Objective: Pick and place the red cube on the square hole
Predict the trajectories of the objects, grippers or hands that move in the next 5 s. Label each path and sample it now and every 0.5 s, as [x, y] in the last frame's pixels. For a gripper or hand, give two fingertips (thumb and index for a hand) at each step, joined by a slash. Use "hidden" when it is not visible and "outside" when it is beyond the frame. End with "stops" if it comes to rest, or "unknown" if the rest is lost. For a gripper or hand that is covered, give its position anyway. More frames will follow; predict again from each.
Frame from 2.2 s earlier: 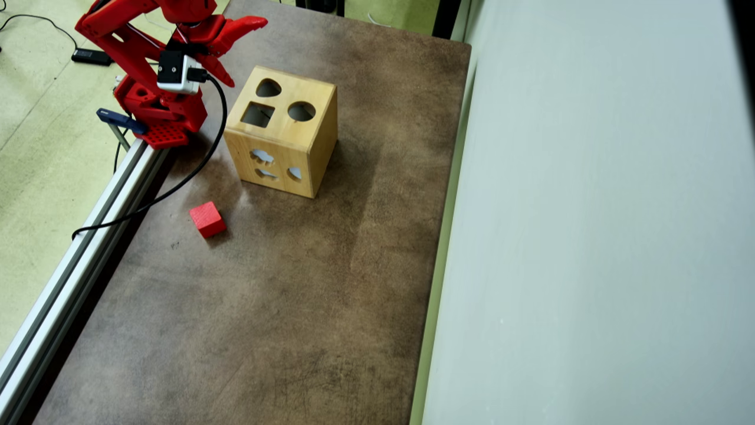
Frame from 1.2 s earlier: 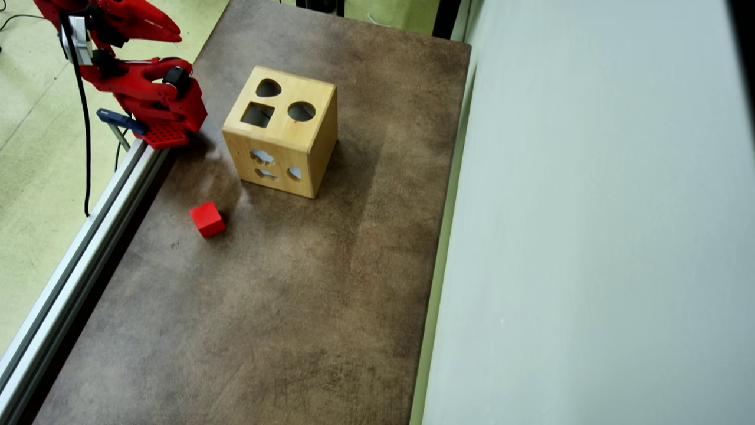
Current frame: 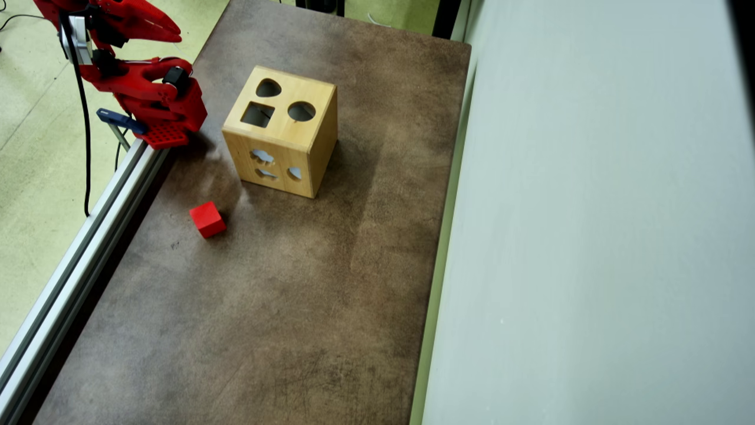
human hand: outside outside outside outside outside outside [0, 195]/[11, 188] [0, 271]/[10, 264] outside outside outside
gripper: [186, 44]/[186, 41] [186, 44]/[186, 41] [191, 46]/[192, 44] [225, 90]/[227, 90] [227, 101]/[230, 100] [223, 111]/[226, 110] [197, 131]/[201, 131] [211, 163]/[215, 162] [186, 184]/[190, 183] stops

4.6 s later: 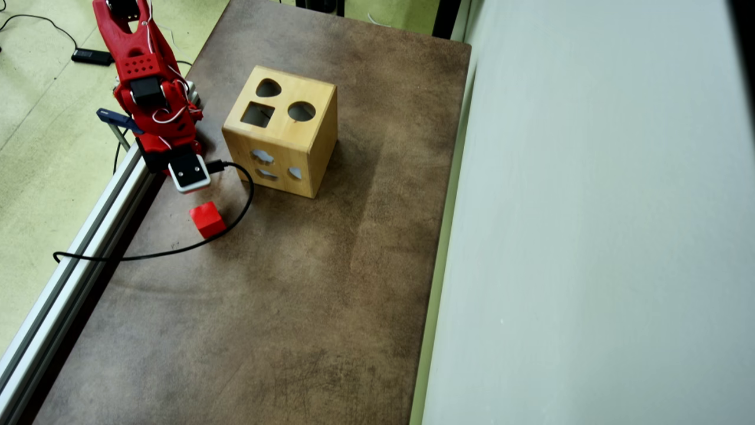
gripper: [186, 181]/[189, 179] [185, 182]/[189, 181] [184, 182]/[223, 176] [184, 182]/[224, 174] [177, 188]/[217, 177] [178, 217]/[217, 205] [180, 217]/[218, 204] [185, 228]/[222, 215] [186, 234]/[223, 222] [186, 235]/[221, 223] [186, 235]/[213, 226]

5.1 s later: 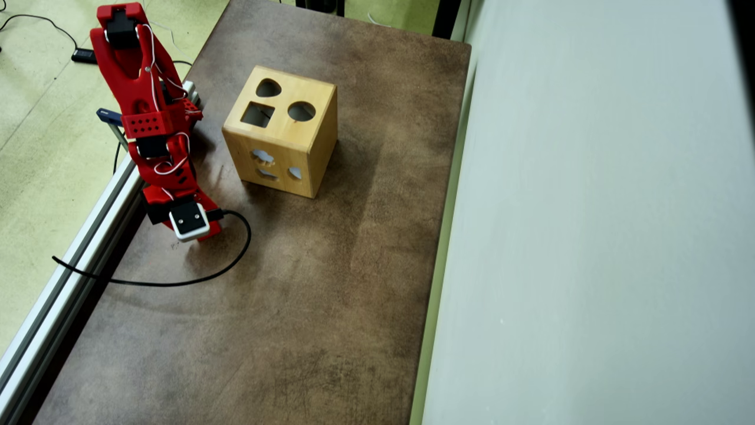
red cube: [203, 223] [198, 226] [197, 227] [189, 207] [189, 185] [231, 144] [264, 111] [267, 101] [261, 99] [256, 97] [252, 99]
gripper: [186, 235]/[212, 227] [186, 236]/[205, 229] [185, 236]/[203, 230] [178, 224]/[196, 223] [161, 192]/[180, 194] [216, 153]/[235, 146] [262, 121]/[277, 108] [252, 91]/[262, 77] [251, 91]/[259, 77] [258, 103]/[265, 89] [257, 107]/[265, 93]

